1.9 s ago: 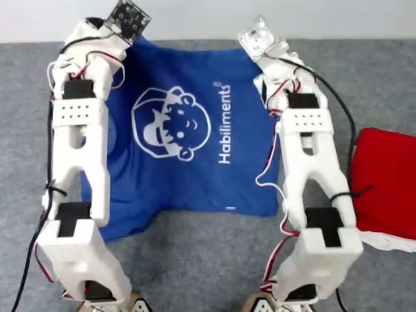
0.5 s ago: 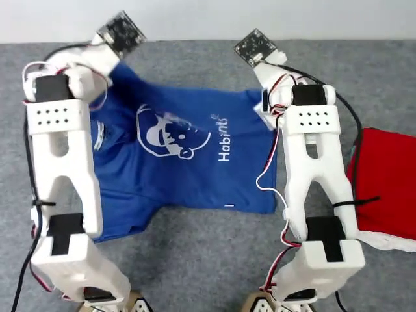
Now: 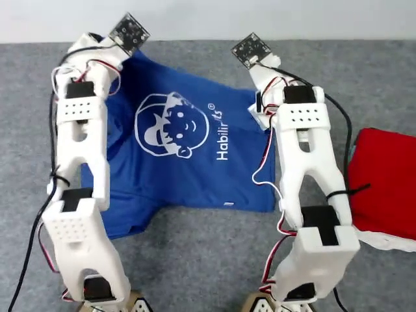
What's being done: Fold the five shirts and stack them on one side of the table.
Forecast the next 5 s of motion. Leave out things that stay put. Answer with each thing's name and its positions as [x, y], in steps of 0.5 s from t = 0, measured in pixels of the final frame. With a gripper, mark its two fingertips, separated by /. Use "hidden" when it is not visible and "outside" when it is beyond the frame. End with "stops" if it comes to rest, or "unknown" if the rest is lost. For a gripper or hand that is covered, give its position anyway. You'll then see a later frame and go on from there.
blue t-shirt: [172, 144] [172, 144] [171, 144] [173, 160] [174, 169] [174, 182] [178, 167] [179, 151] [177, 155] [175, 168] [174, 175]
left gripper: [112, 57]/[116, 60] [129, 60]/[133, 62] [116, 56]/[120, 58] [127, 96]/[131, 99] [107, 126]/[111, 129] [99, 175]/[103, 177] [86, 151]/[90, 153] [91, 105]/[95, 108] [97, 111]/[101, 113] [100, 145]/[104, 147] [100, 187]/[104, 187]
right gripper: [265, 107]/[269, 104] [265, 113]/[269, 111] [257, 113]/[261, 111] [257, 120]/[261, 117] [264, 133]/[268, 130] [277, 164]/[281, 161] [269, 107]/[273, 104] [263, 81]/[267, 78] [262, 93]/[265, 90] [262, 130]/[266, 128] [266, 173]/[270, 170]

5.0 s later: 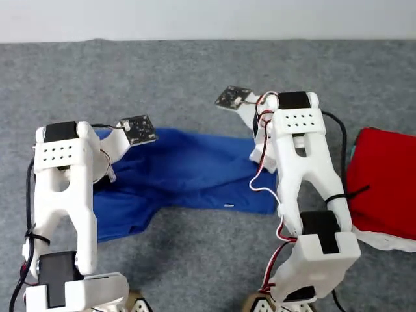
left gripper: [100, 187]/[104, 187] [98, 192]/[102, 191] [87, 200]/[93, 198] [72, 199]/[84, 193] [70, 182]/[86, 185] [75, 180]/[90, 183] [75, 184]/[89, 187] [75, 189]/[89, 191] stops
right gripper: [266, 173]/[270, 170] [265, 182]/[269, 179] [265, 180]/[271, 177] [260, 169]/[275, 163] [248, 152]/[264, 146] [240, 168]/[254, 162] [243, 168]/[257, 162] [250, 163]/[262, 157] [251, 165]/[262, 160] [245, 179]/[254, 175] [242, 190]/[249, 187]

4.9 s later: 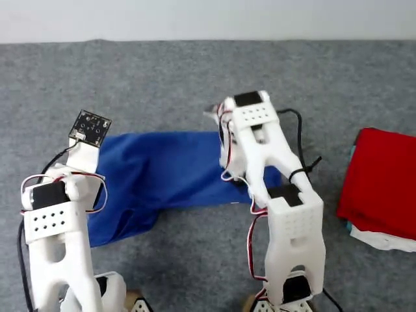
left gripper: [75, 191]/[88, 194] [76, 191]/[89, 193] [53, 203]/[66, 205] [16, 222]/[31, 222] outside outside outside outside outside outside outside
right gripper: [240, 190]/[247, 187] [248, 190]/[255, 186] [238, 190]/[246, 186] [189, 194]/[196, 188] [142, 196]/[149, 190] [131, 193]/[136, 186] [115, 189]/[119, 182] [97, 185]/[99, 179] [92, 186]/[94, 179] [118, 222]/[125, 208] [91, 257]/[95, 242]

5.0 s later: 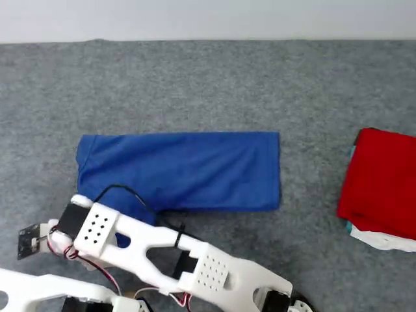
blue t-shirt: [175, 179] [174, 179] [175, 178] [179, 172] [181, 170] [181, 169] [181, 169] [181, 169] [185, 168] [184, 168] [182, 169]
right gripper: [91, 257]/[95, 242] [95, 249]/[97, 240] [99, 234]/[101, 230] [106, 200]/[108, 197] [120, 184]/[123, 180] [130, 172]/[133, 168] [139, 160]/[142, 156] [125, 177]/[131, 168] [155, 182]/[161, 175] [127, 152]/[133, 146] [108, 174]/[112, 167]

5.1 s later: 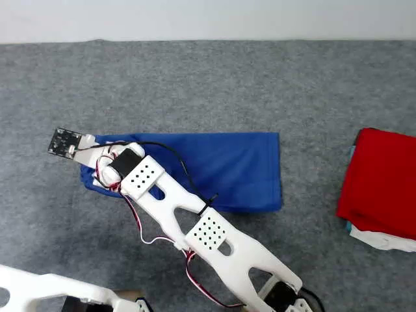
blue t-shirt: [182, 170] [182, 170] [182, 170] [182, 170] [182, 170] [182, 170] [197, 171] [220, 171] [212, 170] [195, 169] [179, 168]
right gripper: [104, 178]/[108, 172] [125, 165]/[129, 159] [196, 133]/[204, 129] [240, 147]/[257, 144] [255, 164]/[279, 164] [263, 170]/[277, 170] [274, 165]/[279, 165] [284, 156]/[289, 155] [246, 156]/[250, 154] [196, 157]/[199, 154] [145, 158]/[149, 155]

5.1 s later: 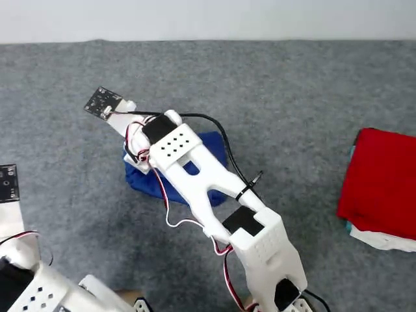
blue t-shirt: [176, 168] [176, 169] [175, 170] [174, 174] [173, 177] [173, 177] [173, 177] [174, 176] [177, 174] [175, 173] [171, 171]
right gripper: [135, 159]/[138, 155] [160, 159]/[164, 155] [169, 163]/[173, 159] [151, 174]/[156, 168] [134, 185]/[139, 178] [180, 165]/[186, 159] [212, 146]/[219, 142] [213, 145]/[219, 141] [200, 145]/[205, 141] [154, 143]/[159, 138] [138, 138]/[142, 133]

